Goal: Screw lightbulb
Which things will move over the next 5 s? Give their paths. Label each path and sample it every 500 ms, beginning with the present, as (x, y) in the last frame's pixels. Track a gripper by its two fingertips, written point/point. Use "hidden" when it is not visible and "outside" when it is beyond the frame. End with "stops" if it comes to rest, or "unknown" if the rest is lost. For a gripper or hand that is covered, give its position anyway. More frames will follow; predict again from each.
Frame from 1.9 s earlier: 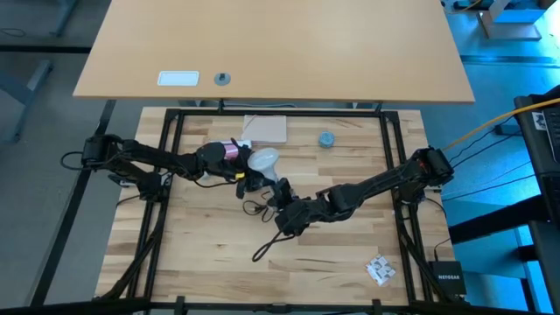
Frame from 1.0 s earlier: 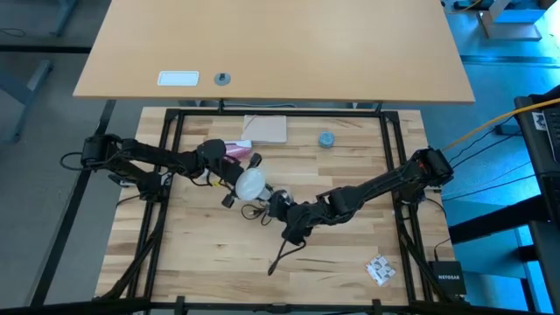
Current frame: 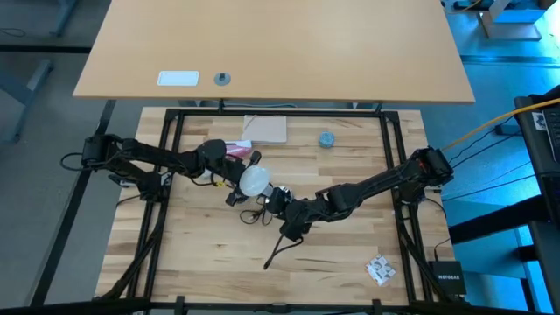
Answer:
chrome lamp with white bulb: (262, 187) (267, 179) (272, 183) (276, 188) (280, 198) (280, 187) (280, 184) (279, 181) (276, 178) stops
black power cord: (255, 212) (248, 195) (248, 197) (248, 201) (249, 208) stops
robot's left gripper: (272, 186)/(267, 195) (271, 178)/(268, 187) (272, 177)/(270, 186) (282, 190)/(280, 199) (282, 196)/(281, 204) (281, 186)/(281, 194) (280, 183)/(282, 193) (279, 178)/(282, 192) (269, 171)/(273, 184) (254, 179)/(257, 191) (235, 176)/(232, 190)
robot's right gripper: (273, 214)/(266, 207) (273, 216)/(265, 208) (297, 209)/(290, 199) (313, 201)/(307, 191) (310, 211)/(305, 200) (301, 217)/(297, 206) (301, 217)/(297, 206) (302, 217)/(297, 206) (302, 217)/(297, 206) (297, 217)/(292, 206) (307, 198)/(301, 186)

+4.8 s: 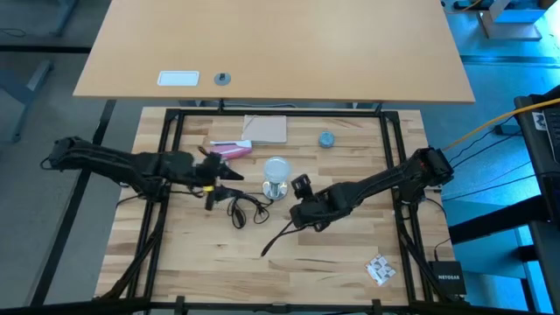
robot's left gripper: (244, 179)/(243, 192) (223, 175)/(218, 188) (222, 180)/(215, 195) (223, 172)/(219, 186) (231, 167)/(235, 180) (253, 172)/(261, 182) (266, 173)/(271, 185) (269, 174)/(275, 186) (277, 169)/(283, 179) (281, 169)/(285, 176) (282, 169)/(285, 174)
robot's right gripper: (301, 206)/(296, 195) (316, 185)/(310, 172) (321, 173)/(317, 158) (351, 151)/(349, 134) (340, 165)/(343, 151) (306, 198)/(309, 186) (295, 209)/(296, 197) (290, 199)/(293, 188) (290, 200)/(292, 189) (291, 202)/(292, 190) (287, 211)/(287, 199)

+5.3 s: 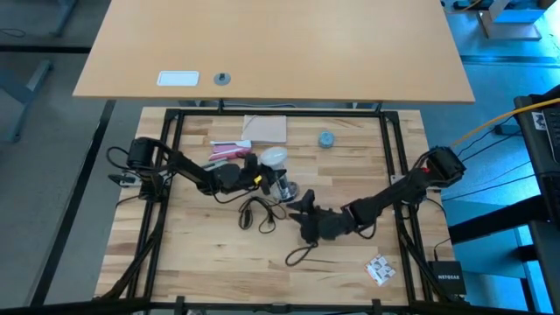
chrome lamp with white bulb: (279, 172) (279, 180) (278, 187) (278, 194) (273, 204) (265, 206) (257, 204) (258, 198) (261, 193) (263, 191) (266, 180)
black power cord: (260, 214) (259, 217) (259, 220) (259, 223) (257, 232) (255, 241) (255, 246) (256, 242) (255, 239) (255, 235) (262, 227)
robot's left gripper: (284, 167)/(286, 170) (286, 173)/(288, 176) (287, 184)/(288, 188) (287, 196)/(286, 203) (283, 211)/(278, 219) (271, 212)/(263, 220) (266, 209)/(257, 217) (268, 203)/(260, 210) (271, 194)/(264, 202) (273, 189)/(266, 197) (274, 188)/(267, 196)
robot's right gripper: (289, 214)/(286, 205) (288, 215)/(286, 206) (287, 216)/(286, 212) (287, 219)/(286, 215) (287, 226)/(285, 223) (278, 229)/(277, 226) (274, 225)/(274, 221) (276, 213)/(276, 209) (277, 213)/(277, 210) (277, 214)/(277, 210) (277, 215)/(276, 205)

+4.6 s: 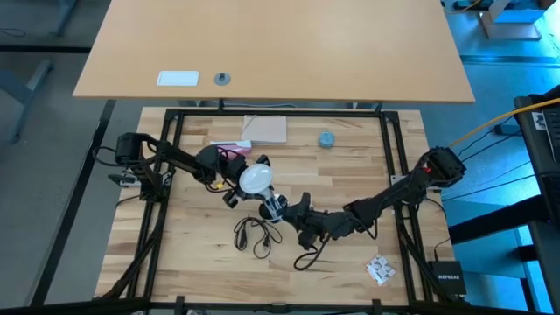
chrome lamp with white bulb: (263, 191) (267, 178) (271, 167) (271, 165) (271, 166) (271, 167) (269, 171) (266, 177) (258, 190) (253, 195) (253, 198)
black power cord: (255, 234) (264, 226) (270, 219) (264, 218) (267, 218) (271, 218) (272, 220) (273, 226) (272, 240) (271, 244) (270, 247)
robot's left gripper: (273, 189)/(266, 197) (276, 184)/(269, 193) (280, 159)/(276, 166) (281, 159)/(277, 166) (281, 157)/(278, 163) (281, 160)/(278, 167) (281, 164)/(278, 171) (277, 181)/(271, 190) (266, 200)/(258, 208) (262, 205)/(253, 212) (264, 204)/(255, 211)
robot's right gripper: (277, 213)/(276, 210) (277, 213)/(276, 203) (289, 197)/(290, 191) (288, 193)/(289, 189) (288, 199)/(288, 194) (289, 190)/(290, 185) (292, 183)/(293, 181) (291, 185)/(291, 184) (282, 190)/(283, 188) (275, 194)/(275, 192) (274, 205)/(272, 199)

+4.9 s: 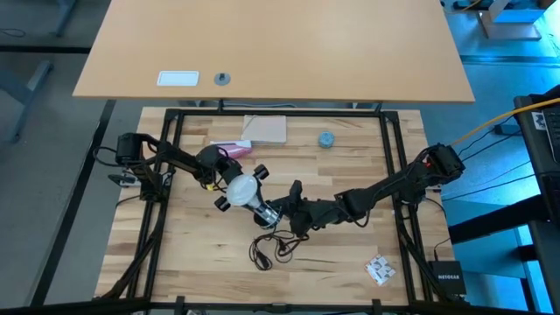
chrome lamp with white bulb: (251, 199) (259, 190) (266, 181) (271, 176) (275, 176) (275, 180) (273, 181) (269, 186) stops
black power cord: (271, 249) (267, 242) (262, 235) (262, 232) (265, 232) (264, 233) (265, 234) (270, 235) (283, 232) (289, 229) (291, 227)
robot's left gripper: (263, 206)/(254, 213) (268, 194)/(261, 201) (275, 184)/(268, 192) (282, 176)/(278, 184) (285, 177)/(283, 183) (285, 180)/(282, 187) (283, 186)/(279, 193) (280, 193)/(274, 201) (280, 193)/(274, 200) (280, 193)/(275, 200) (275, 206)/(268, 213)
robot's right gripper: (274, 204)/(272, 199) (277, 206)/(276, 200) (282, 219)/(279, 213) (282, 222)/(278, 216) (279, 216)/(276, 211) (278, 215)/(275, 210) (277, 213)/(277, 212) (286, 211)/(286, 211) (296, 194)/(297, 193) (293, 179)/(293, 179) (293, 168)/(293, 168)

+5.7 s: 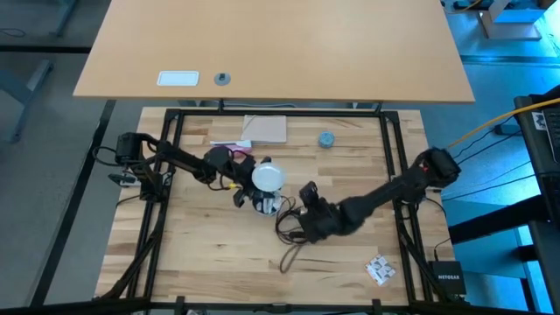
chrome lamp with white bulb: (268, 186) (270, 181) (269, 185) (266, 201) (264, 203) (262, 206) (259, 211) (257, 215) (262, 209) (269, 200) (274, 193)
black power cord: (292, 223) (295, 219) (295, 220) (295, 229) (297, 228) (299, 228) (298, 222) (296, 223) (298, 218) (301, 211) (303, 206)
robot's left gripper: (280, 189)/(275, 196) (282, 182)/(278, 189) (282, 187)/(277, 195) (279, 206)/(273, 214) (277, 205)/(270, 213) (275, 210)/(269, 218) (273, 217)/(266, 225) (271, 220)/(264, 228) (272, 220)/(265, 228) (286, 194)/(285, 202) (286, 194)/(285, 201)
robot's right gripper: (300, 195)/(300, 195) (306, 211)/(306, 210) (294, 219)/(295, 207) (287, 217)/(287, 209) (287, 219)/(287, 211) (286, 212)/(286, 210) (283, 209)/(283, 208) (273, 204)/(273, 204) (276, 197)/(276, 196) (297, 201)/(297, 201) (290, 227)/(290, 227)

